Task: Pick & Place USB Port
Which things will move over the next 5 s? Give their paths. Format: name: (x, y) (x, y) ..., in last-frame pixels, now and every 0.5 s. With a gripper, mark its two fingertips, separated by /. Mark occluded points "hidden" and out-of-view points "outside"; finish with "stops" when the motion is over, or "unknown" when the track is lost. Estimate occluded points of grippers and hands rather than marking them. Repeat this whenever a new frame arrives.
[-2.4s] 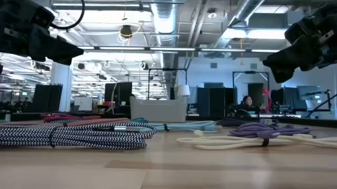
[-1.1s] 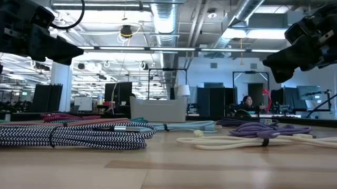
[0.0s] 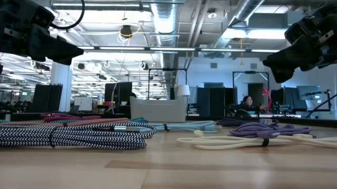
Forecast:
robot's left gripper: (83, 52)/(77, 50) (83, 52)/(77, 50) (83, 52)/(77, 49) (83, 52)/(77, 49) (83, 52)/(77, 49) (83, 52)/(77, 49) (83, 50)/(77, 48) (85, 46)/(79, 43) stops
robot's right gripper: (266, 61)/(263, 64) (266, 61)/(263, 64) (266, 61)/(263, 64) (266, 61)/(263, 64) (266, 61)/(263, 64) (266, 61)/(263, 64) (266, 61)/(263, 64) (260, 45)/(258, 49) (248, 54)/(248, 56) (244, 64)/(244, 64) (230, 57)/(230, 57)

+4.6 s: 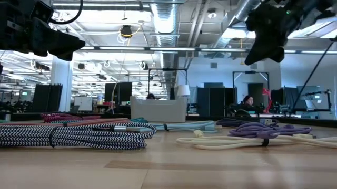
dark navy coiled USB cable: (247, 123) (247, 123) (247, 123) (247, 123) (246, 122) (238, 111) (247, 70) (298, 40) (331, 34) hidden hidden
robot's right gripper: (246, 64)/(246, 64) (234, 66)/(234, 67) (239, 96)/(243, 102) (244, 119)/(248, 121) (246, 129)/(249, 129) (240, 122)/(240, 122) (249, 62)/(249, 62) (321, 34)/(321, 35) outside outside outside

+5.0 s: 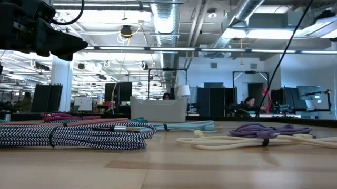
robot's left gripper: (88, 45)/(82, 42) (88, 45)/(82, 42) (88, 45)/(82, 42) (88, 45)/(83, 42) (88, 45)/(83, 42) (93, 63)/(91, 58) (99, 40)/(96, 35) (107, 50)/(108, 47) (100, 80)/(102, 76) (87, 98)/(89, 94) (85, 114)/(88, 111)
robot's right gripper: outside outside outside (316, 17)/(312, 25) (252, 27)/(252, 29) (243, 50)/(244, 49) (239, 61)/(241, 61) (236, 64)/(238, 64) stops

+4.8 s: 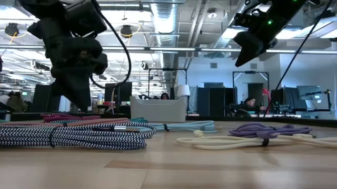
magenta coiled USB cable: (71, 118) (71, 118) (67, 118) (67, 118) (67, 118) (67, 118) (67, 118) (67, 118) (67, 118) (67, 118) (79, 115)
robot's left gripper: (84, 110)/(87, 107) (89, 115)/(91, 112) (109, 90)/(112, 84) (82, 91)/(85, 90) (88, 90)/(90, 89) (76, 103)/(81, 101) (89, 104)/(96, 98) (84, 117)/(92, 112) (86, 117)/(94, 112) (87, 126)/(94, 122) (103, 120)/(104, 119)
robot's right gripper: (236, 66)/(238, 65) (236, 66)/(238, 65) (236, 66)/(238, 65) (240, 73)/(242, 72) stops

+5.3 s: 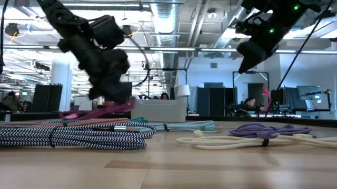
magenta coiled USB cable: (99, 111) (128, 87) (132, 70) (133, 55) (140, 46) (143, 42) (144, 40) (144, 40) (144, 40) (143, 40) (150, 41)
robot's left gripper: (126, 102)/(126, 102) (147, 73)/(147, 72) (143, 47)/(143, 47) (140, 36)/(140, 36) (145, 26)/(145, 25) (147, 21)/(147, 20) (147, 20)/(147, 20) (147, 20)/(147, 20) (147, 21)/(147, 20) (148, 22)/(147, 20) (148, 23)/(145, 17)
robot's right gripper: (239, 73)/(241, 72) (245, 73)/(246, 72) (244, 51)/(246, 50) (235, 47)/(235, 48) (217, 36)/(217, 37) (186, 40)/(188, 45) (153, 44)/(156, 49) (144, 36)/(147, 42) (144, 39)/(145, 42) (145, 41)/(145, 41) (146, 42)/(146, 42)

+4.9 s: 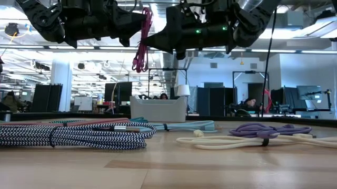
magenta coiled USB cable: (143, 40) (179, 41) (215, 42) (251, 43) (300, 53) (328, 45) hidden hidden hidden hidden hidden
robot's left gripper: (148, 22)/(145, 17) (142, 27)/(139, 20) (132, 31)/(129, 26) (130, 44)/(129, 40) (130, 44)/(128, 40) (129, 47)/(128, 43) stops
robot's right gripper: (145, 42)/(145, 42) (163, 41)/(163, 41) (201, 46)/(201, 46) (252, 41)/(252, 41) (296, 48)/(296, 48) outside outside outside outside outside (305, 6)/(302, 13)

